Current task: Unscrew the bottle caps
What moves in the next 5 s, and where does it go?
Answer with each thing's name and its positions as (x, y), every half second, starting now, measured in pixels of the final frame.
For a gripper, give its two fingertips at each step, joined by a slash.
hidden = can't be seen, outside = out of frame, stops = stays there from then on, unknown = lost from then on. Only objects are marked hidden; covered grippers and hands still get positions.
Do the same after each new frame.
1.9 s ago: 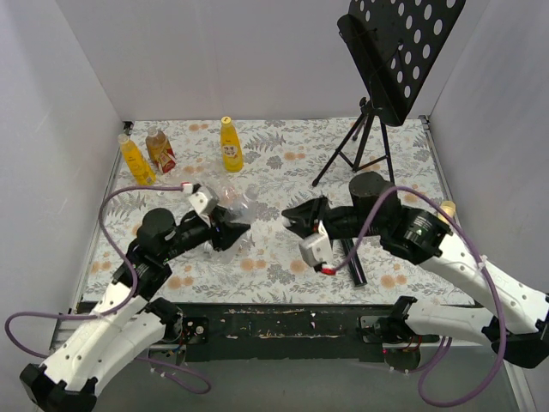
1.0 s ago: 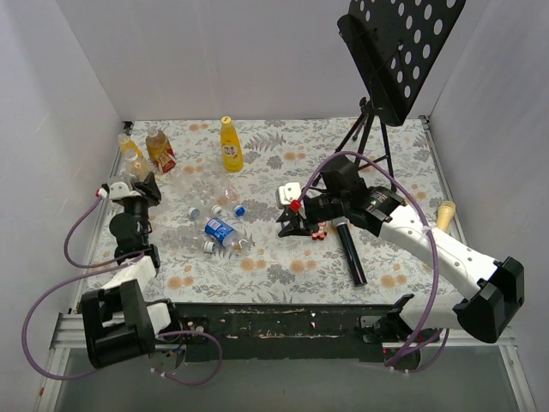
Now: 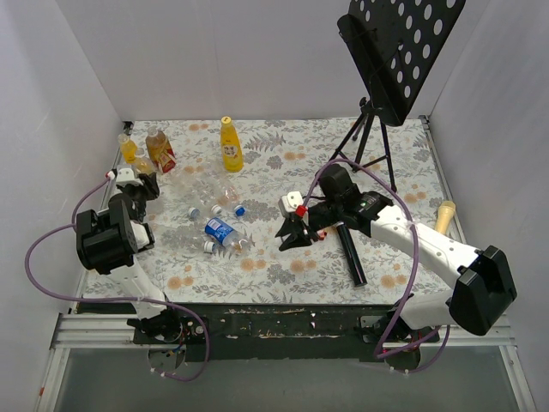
clear plastic bottle: (144, 174) (151, 180) (166, 194) (166, 194) (166, 194) (166, 194) (166, 194) (166, 194) (166, 194) (162, 178) (162, 178)
robot's left gripper: (142, 173)/(152, 172) (140, 180)/(158, 178) (139, 182)/(159, 179) (119, 156)/(143, 148) (144, 180)/(173, 172) (153, 183)/(176, 180) (158, 185)/(177, 183) (164, 182)/(183, 180) (157, 168)/(176, 168) (152, 161)/(168, 166) (156, 174)/(169, 179)

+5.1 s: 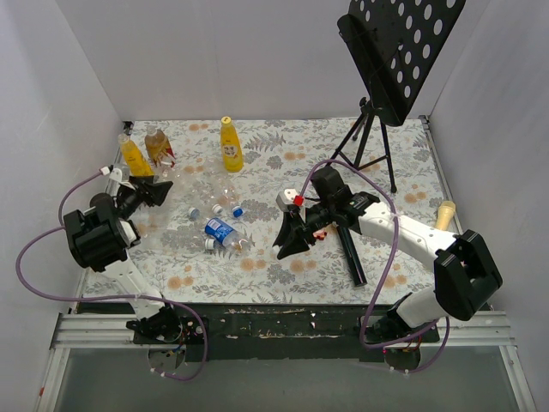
clear plastic bottle: (162, 180) (160, 179) (172, 162) (183, 167) (194, 186) (206, 203) (211, 209) (216, 215) (242, 199) (275, 175) (297, 162)
white and blue bottle cap: (276, 250) (277, 251) (282, 221) (279, 175) (285, 173) (285, 173) hidden hidden hidden hidden (285, 173)
robot's left gripper: (158, 177)/(171, 181) (159, 175)/(171, 179) (173, 148)/(187, 161) (179, 156)/(195, 171) (191, 176)/(206, 191) (210, 195)/(221, 212) (220, 207)/(229, 226) (220, 207)/(229, 225) (200, 184)/(223, 210) (193, 193)/(219, 209) (193, 194)/(219, 211)
robot's right gripper: (276, 254)/(273, 248) (277, 255)/(274, 248) (283, 241)/(283, 235) (282, 178)/(283, 172) (281, 181)/(287, 166) (272, 204)/(266, 178) (239, 216)/(234, 197) (231, 204)/(230, 201) (243, 164)/(244, 156) (277, 146)/(280, 139) (294, 149)/(298, 143)

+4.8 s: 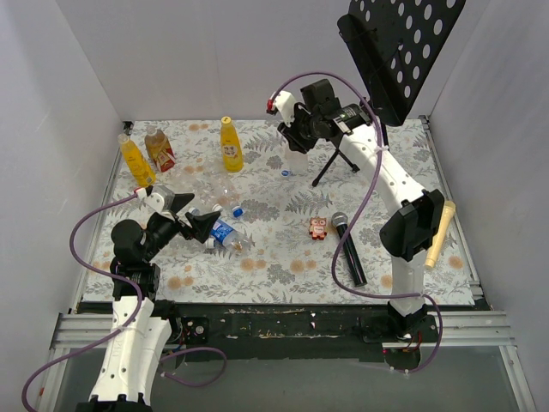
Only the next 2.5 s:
robot's right gripper: (291, 147)/(295, 141) (295, 155)/(299, 149) (293, 158)/(300, 147) (293, 159)/(303, 145) (293, 157)/(307, 138) (291, 149)/(306, 126)

